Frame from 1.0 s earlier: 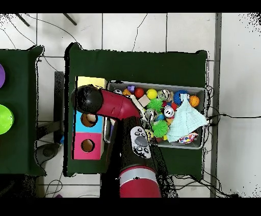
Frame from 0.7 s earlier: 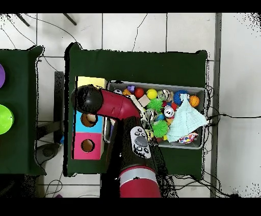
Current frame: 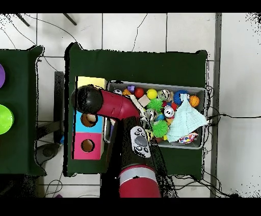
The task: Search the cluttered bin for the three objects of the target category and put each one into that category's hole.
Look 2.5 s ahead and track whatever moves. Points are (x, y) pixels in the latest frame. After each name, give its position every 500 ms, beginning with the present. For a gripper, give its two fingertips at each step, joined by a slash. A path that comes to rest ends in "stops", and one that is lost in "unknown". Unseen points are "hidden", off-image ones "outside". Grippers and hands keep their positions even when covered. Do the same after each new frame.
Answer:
gripper: (90, 92)/(90, 92) (90, 92)/(90, 92) (91, 92)/(91, 92) (91, 92)/(91, 92) (92, 89)/(92, 89) (93, 84)/(93, 84)

